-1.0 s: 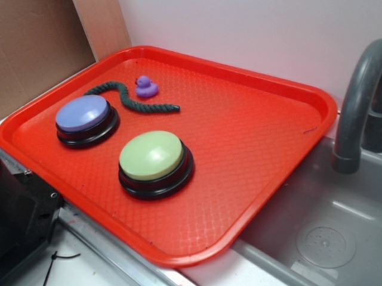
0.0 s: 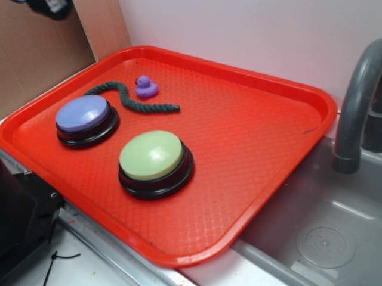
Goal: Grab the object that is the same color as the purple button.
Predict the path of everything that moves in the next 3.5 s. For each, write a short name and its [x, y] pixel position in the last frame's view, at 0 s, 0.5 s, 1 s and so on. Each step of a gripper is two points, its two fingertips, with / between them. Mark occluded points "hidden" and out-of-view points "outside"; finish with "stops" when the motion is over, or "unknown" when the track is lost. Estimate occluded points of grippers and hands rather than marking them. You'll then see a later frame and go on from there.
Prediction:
purple rubber duck: [146, 88] [146, 88] [146, 88] [146, 88] [146, 88] [138, 75] [123, 53] [112, 36]
robot's right gripper: [32, 2]/[65, 14] [83, 31]/[114, 46] [105, 49]/[131, 62] [125, 74]/[149, 88] [134, 84]/[157, 98] [139, 88]/[155, 97] [125, 74]/[144, 82] [100, 28]/[126, 35]

